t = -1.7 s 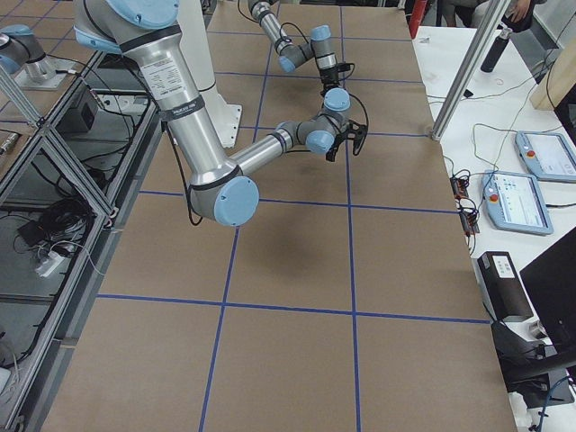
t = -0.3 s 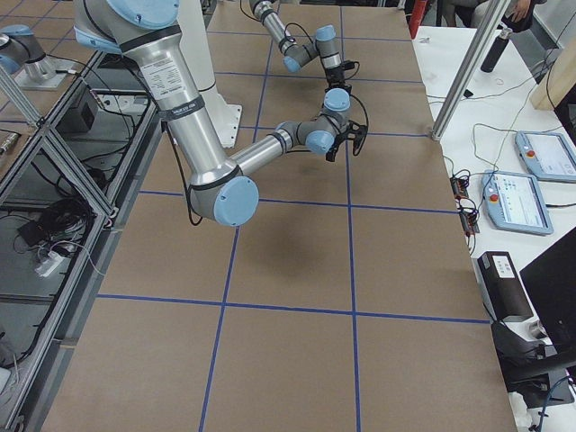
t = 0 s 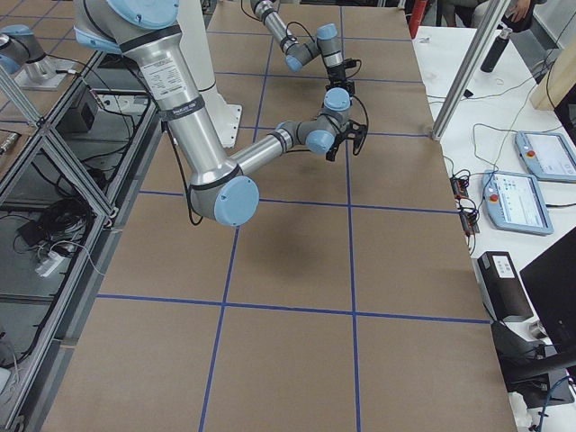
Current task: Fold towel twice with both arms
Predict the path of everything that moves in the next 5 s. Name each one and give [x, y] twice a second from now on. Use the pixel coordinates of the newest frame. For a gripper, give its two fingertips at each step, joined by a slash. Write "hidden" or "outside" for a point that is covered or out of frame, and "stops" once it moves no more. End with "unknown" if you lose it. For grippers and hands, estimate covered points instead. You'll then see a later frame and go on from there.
robot's left gripper: [340, 106]/[349, 105] [338, 104]/[353, 102] [332, 108]/[347, 107] [329, 110]/[344, 110] [330, 107]/[345, 107] [337, 95]/[353, 94] [353, 75]/[365, 75] [360, 53]/[366, 59] [356, 33]/[355, 42] [350, 13]/[347, 22] [342, 2]/[338, 12]
robot's right gripper: [340, 140]/[332, 158] [340, 139]/[332, 157] [341, 138]/[334, 156] [344, 136]/[336, 154] [350, 132]/[342, 151] [360, 131]/[352, 151] [373, 144]/[369, 164] [376, 170]/[379, 189] [373, 192]/[380, 213] [369, 206]/[377, 232] [367, 212]/[376, 237]

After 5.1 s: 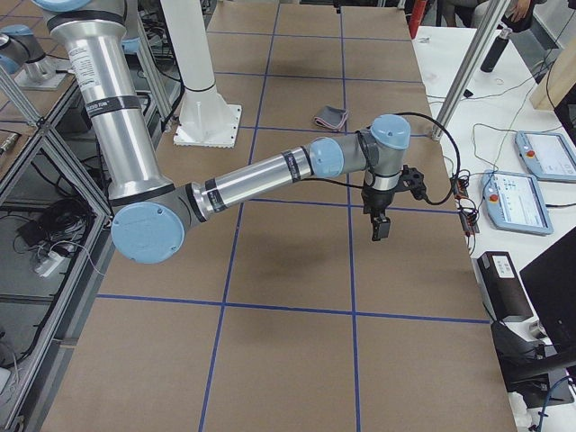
robot's left gripper: [342, 2]/[337, 12] [338, 0]/[334, 10] outside/[328, 3] outside stops
robot's right gripper: [367, 215]/[376, 239] [359, 227]/[367, 251] [342, 239]/[346, 269] [326, 247]/[327, 278] [317, 253]/[316, 284] [309, 259]/[309, 290] [310, 257]/[310, 288] stops

